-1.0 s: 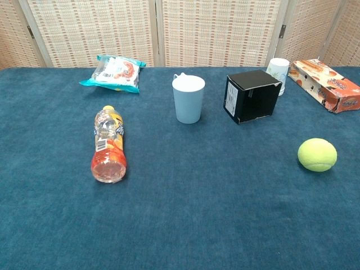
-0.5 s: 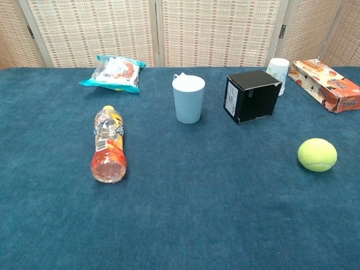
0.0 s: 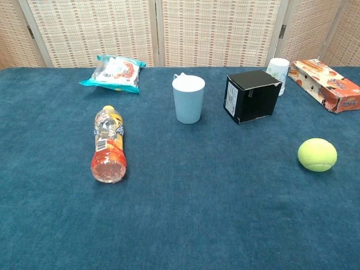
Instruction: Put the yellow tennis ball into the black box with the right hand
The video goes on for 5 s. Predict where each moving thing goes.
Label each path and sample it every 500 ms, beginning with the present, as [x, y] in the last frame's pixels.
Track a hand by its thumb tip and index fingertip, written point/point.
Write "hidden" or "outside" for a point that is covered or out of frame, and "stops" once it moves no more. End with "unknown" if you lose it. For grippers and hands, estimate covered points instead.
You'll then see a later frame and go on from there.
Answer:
yellow tennis ball: [317, 155] [317, 155] [317, 155] [317, 155] [305, 142] [294, 134] [282, 125] [274, 117] [260, 113] [250, 108] [245, 101]
right robot hand: outside [359, 156]/[357, 163] [343, 162]/[338, 171] [330, 164]/[325, 173] [314, 154]/[310, 163] [302, 143]/[298, 152] [290, 134]/[286, 141] [280, 129]/[276, 137] [272, 132]/[266, 128] [268, 138]/[257, 114] [267, 137]/[255, 107]

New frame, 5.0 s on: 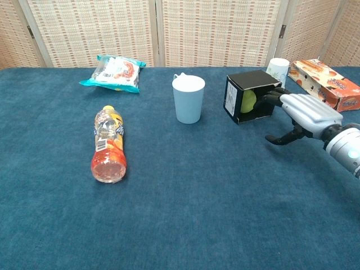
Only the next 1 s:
right robot hand: [267, 137]/[255, 107] [267, 136]/[255, 105] [290, 133]/[280, 106]

